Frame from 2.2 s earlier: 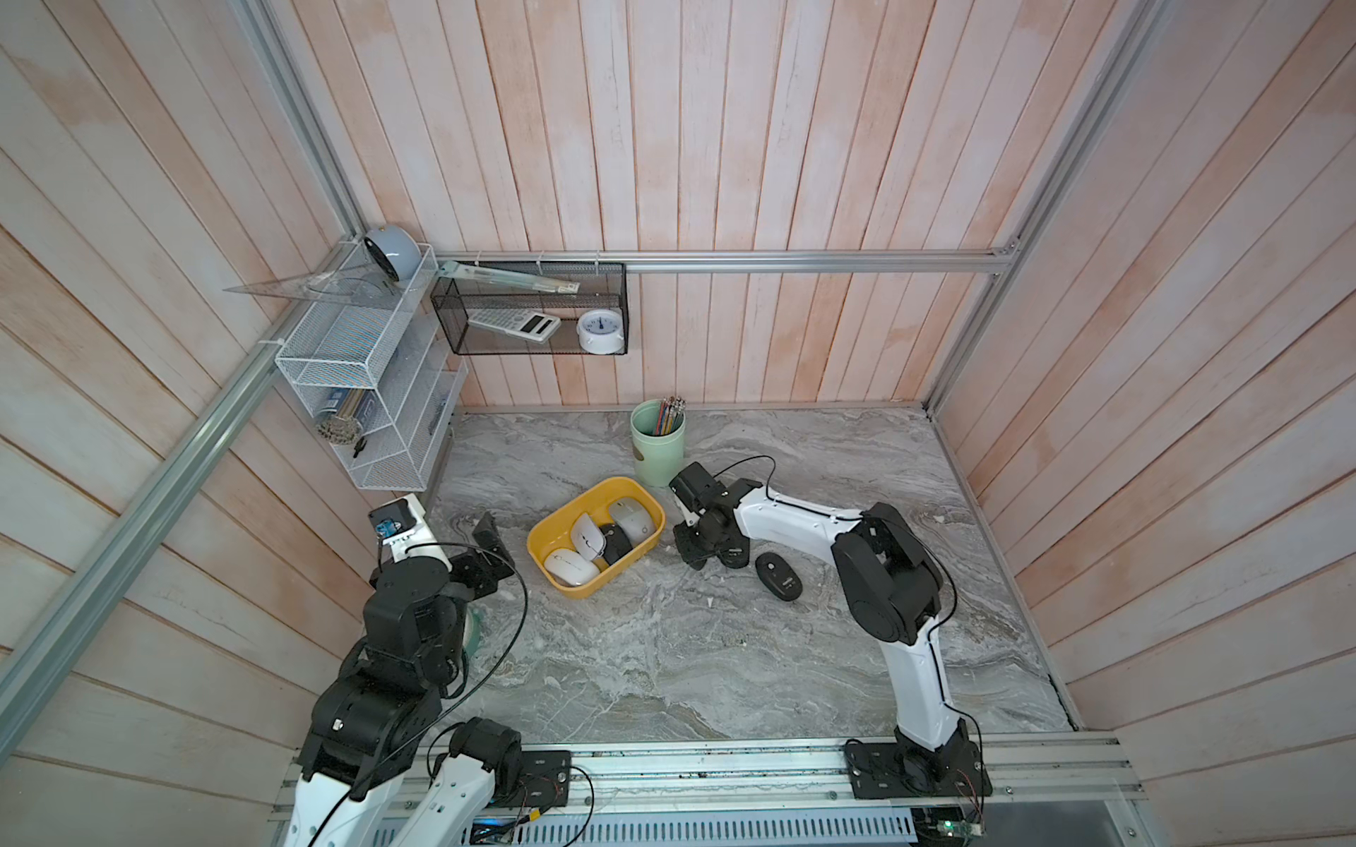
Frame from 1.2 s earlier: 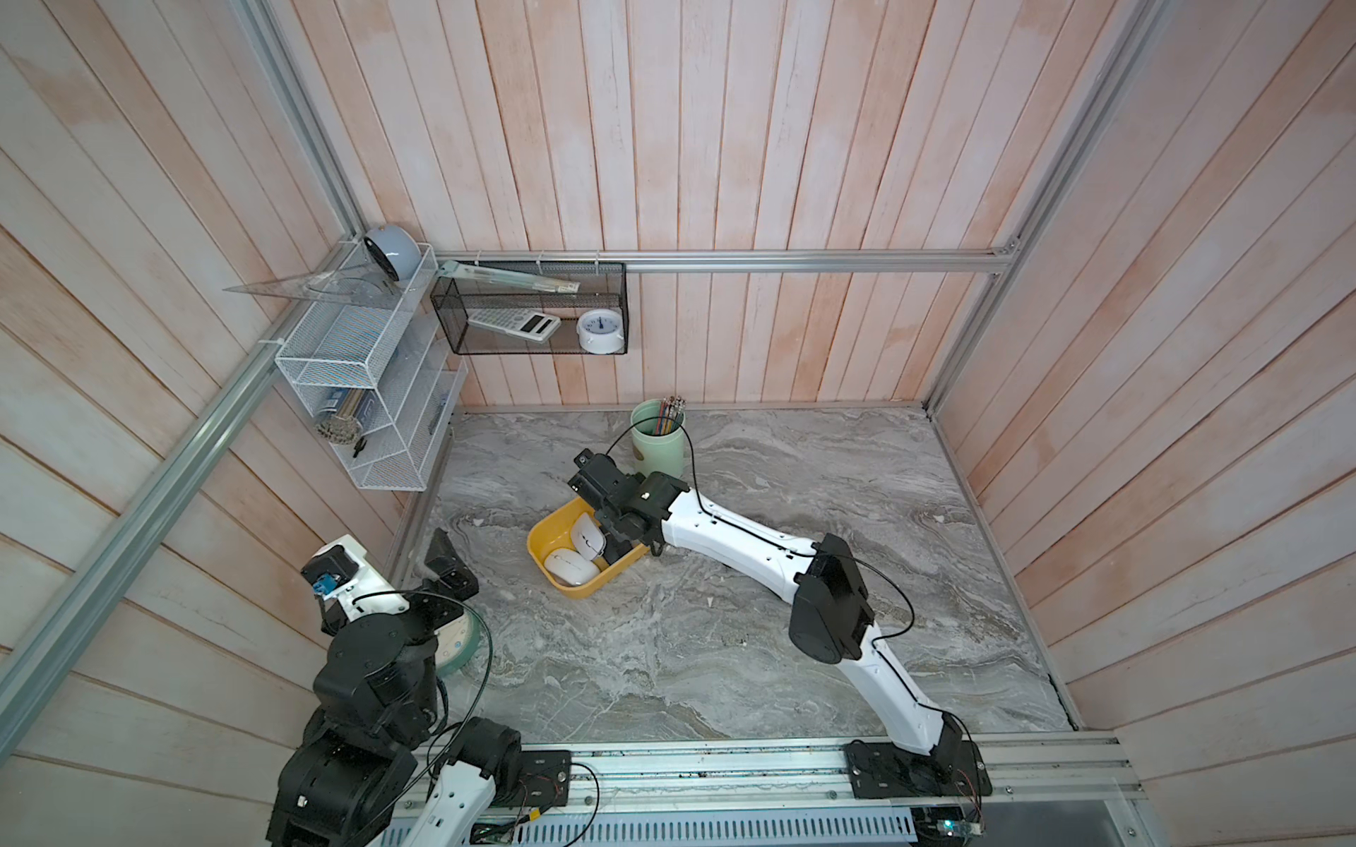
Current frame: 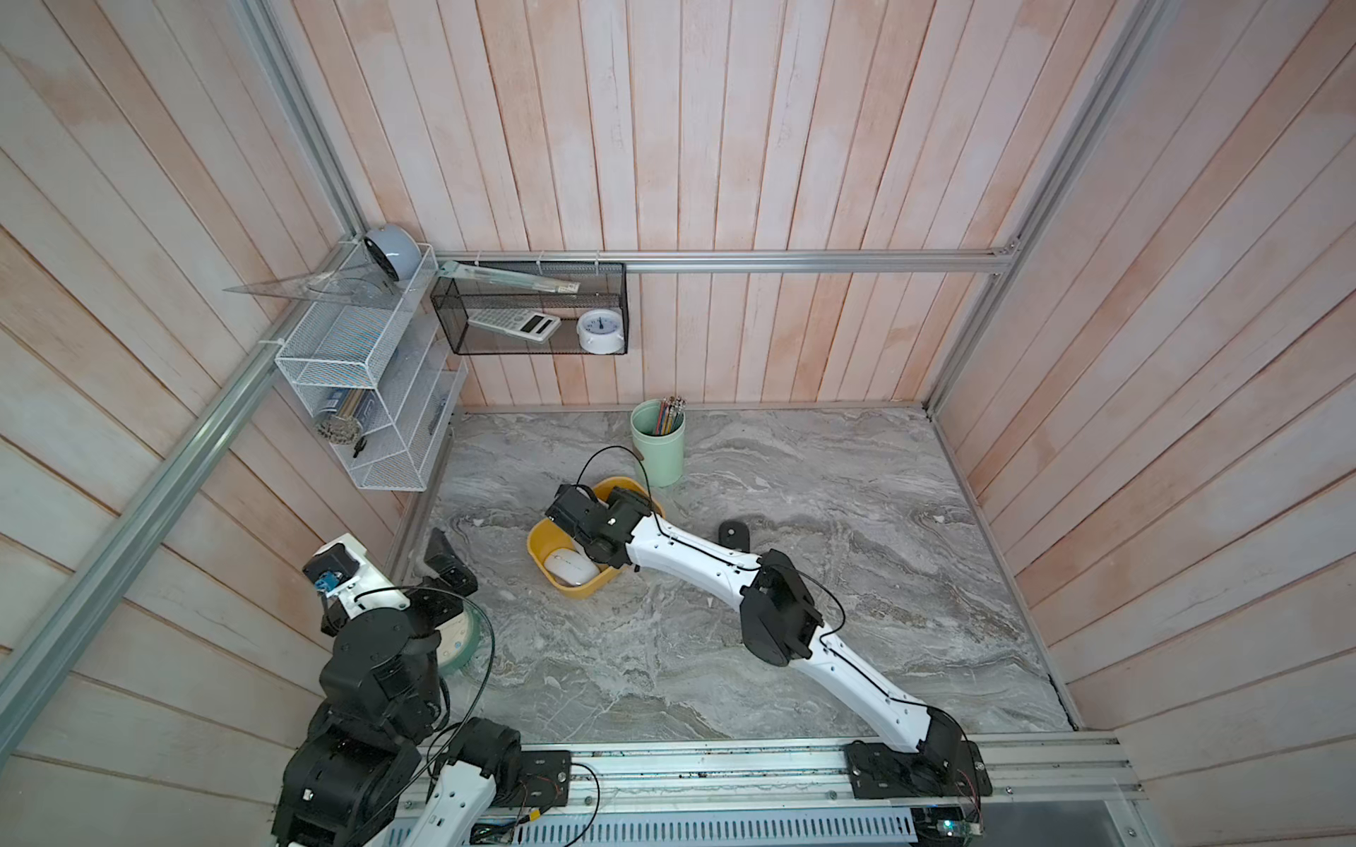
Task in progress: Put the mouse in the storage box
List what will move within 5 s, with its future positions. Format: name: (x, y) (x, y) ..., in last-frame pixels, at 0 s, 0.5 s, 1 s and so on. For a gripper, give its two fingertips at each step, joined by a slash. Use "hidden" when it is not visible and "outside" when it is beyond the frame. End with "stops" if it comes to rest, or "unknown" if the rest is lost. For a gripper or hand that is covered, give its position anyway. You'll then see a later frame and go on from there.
robot's left gripper: (369, 571)/(440, 532) (374, 567)/(444, 528) (402, 552)/(472, 520) (471, 542)/(533, 520) (577, 562)/(635, 552) (652, 554)/(702, 552) (703, 535)/(744, 533) (711, 539)/(746, 537) (729, 535)/(751, 533) stops
robot's right gripper: (616, 520)/(629, 495) (609, 522)/(628, 496) (651, 515)/(677, 491) (751, 518)/(786, 504) (825, 541)/(864, 540) (850, 567)/(888, 574) stops

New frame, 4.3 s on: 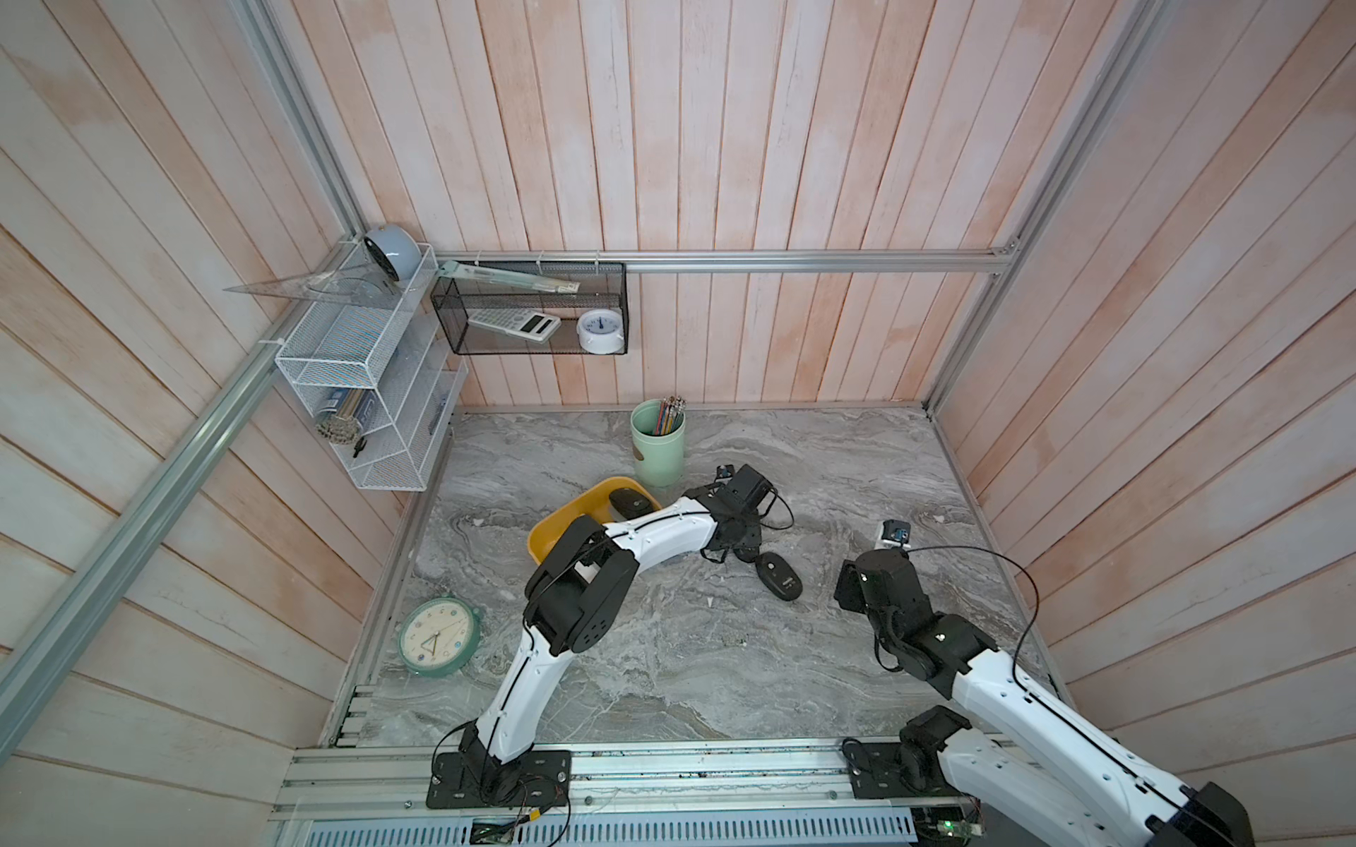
black mouse: (744, 540) (739, 536) (733, 532) hidden hidden hidden hidden hidden (572, 540) stops
robot's left gripper: (730, 535)/(754, 532) (735, 537)/(759, 533) (722, 540)/(738, 537) (644, 505)/(662, 502) (539, 556)/(557, 551) (550, 557)/(566, 554) (564, 550)/(598, 546) (578, 548)/(619, 543) (515, 541)/(567, 518) (410, 544)/(475, 506) (395, 554)/(464, 517)
robot's right gripper: (845, 564)/(882, 572) (845, 564)/(882, 572) (845, 564)/(882, 572) (840, 569)/(877, 576) (822, 573)/(857, 580) (817, 572)/(852, 579) (822, 564)/(856, 572) (814, 566)/(849, 573) (790, 560)/(824, 563) (754, 572)/(793, 563) (758, 586)/(793, 574)

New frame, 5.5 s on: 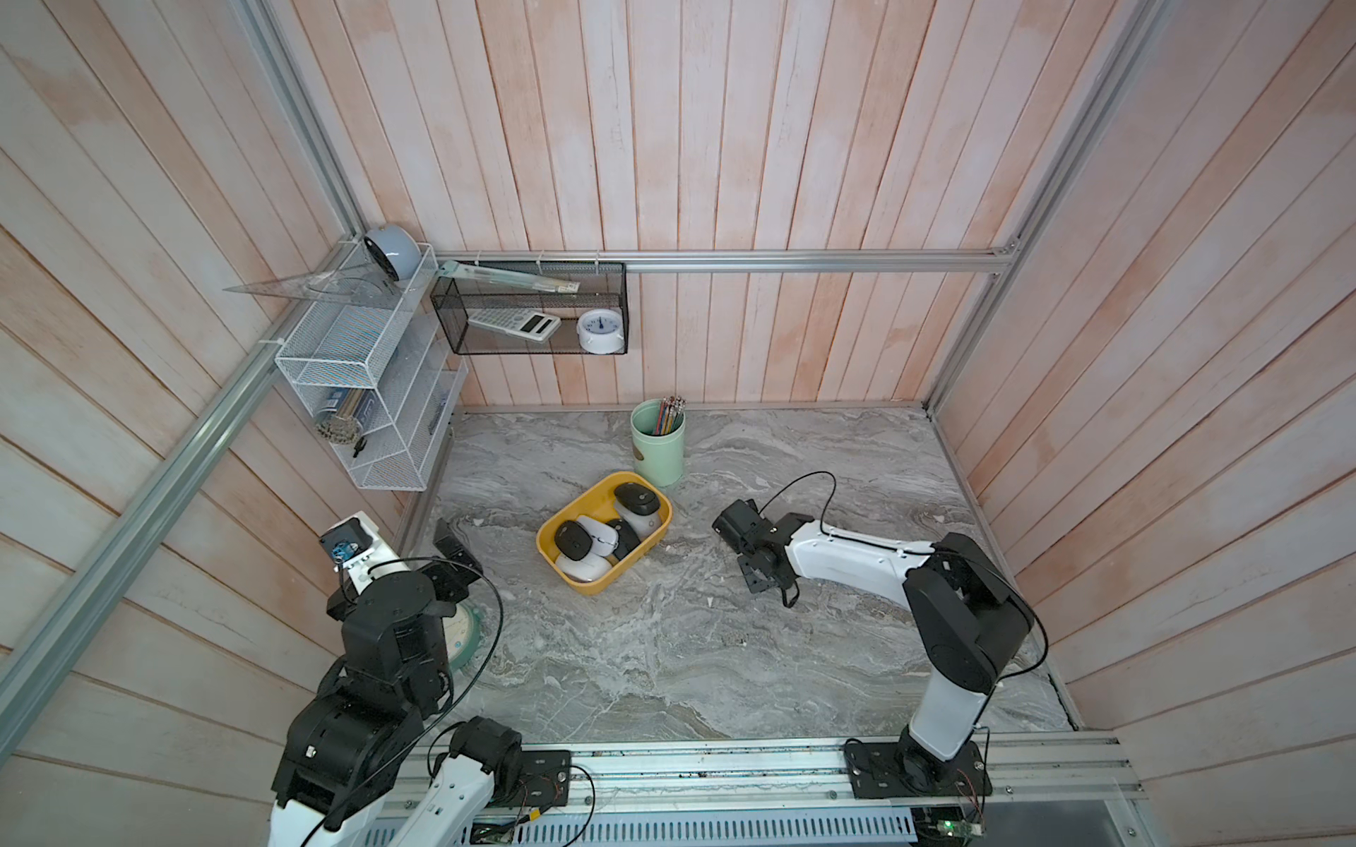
black mouse: (769, 570) (764, 564) (725, 528) (648, 507) (613, 513) stops
robot's left gripper: (372, 562)/(445, 523) (371, 566)/(444, 527) (368, 571)/(441, 531) (371, 572)/(443, 533) (375, 571)/(446, 533) (375, 571)/(447, 533) (380, 568)/(451, 530) (387, 561)/(459, 526) (391, 566)/(456, 525) (464, 587)/(513, 549) (443, 559)/(496, 526)
robot's right gripper: (764, 572)/(782, 565) (761, 569)/(776, 563) (714, 532)/(729, 529) (633, 506)/(647, 505) (595, 516)/(608, 516) (599, 519)/(623, 520) (618, 520)/(650, 517) (688, 518)/(724, 506) (765, 537)/(821, 520) (829, 552)/(890, 552) (854, 540)/(918, 546)

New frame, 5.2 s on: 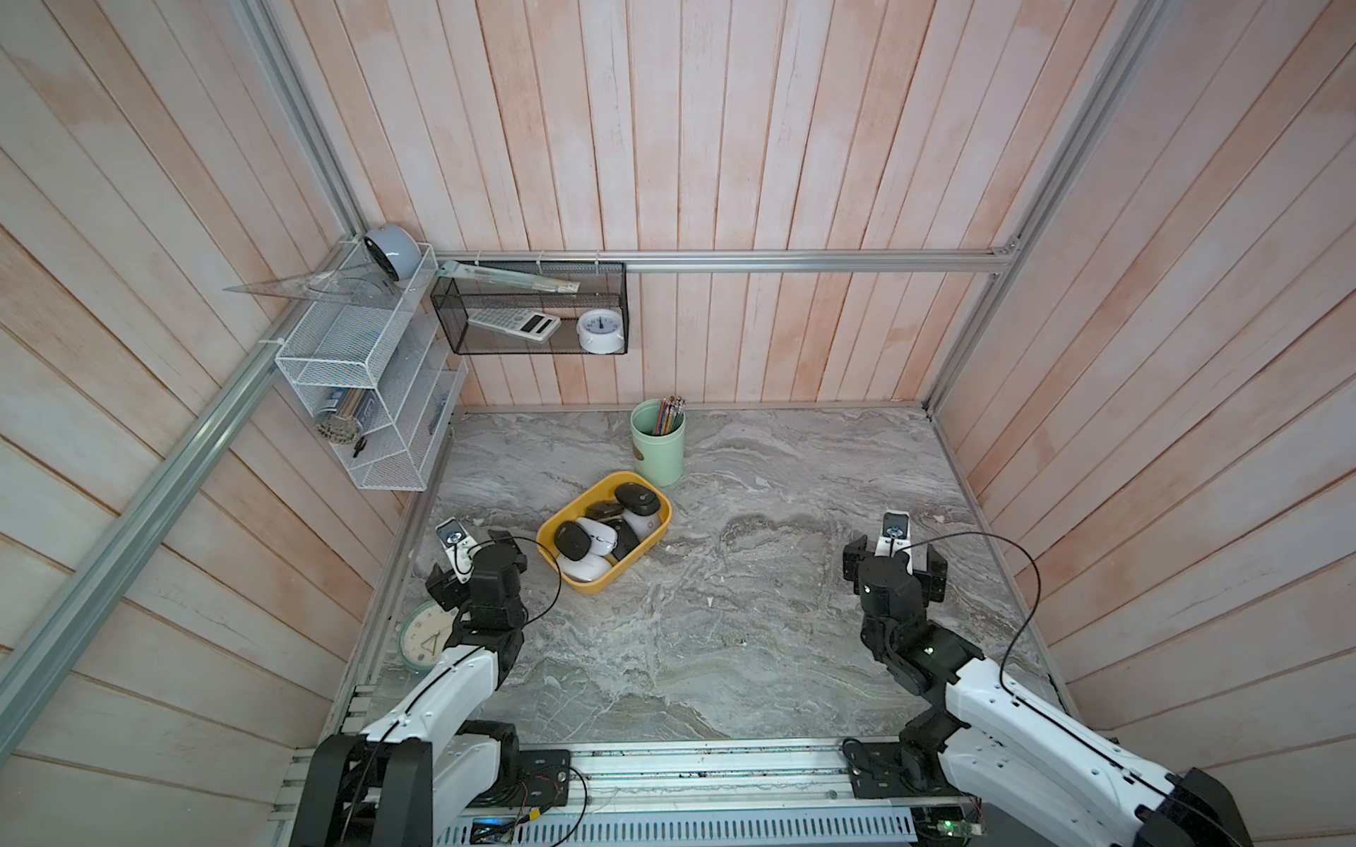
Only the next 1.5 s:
robot's left gripper: (439, 565)/(490, 533) (463, 550)/(512, 527) (471, 524)/(520, 506) (480, 520)/(530, 506)

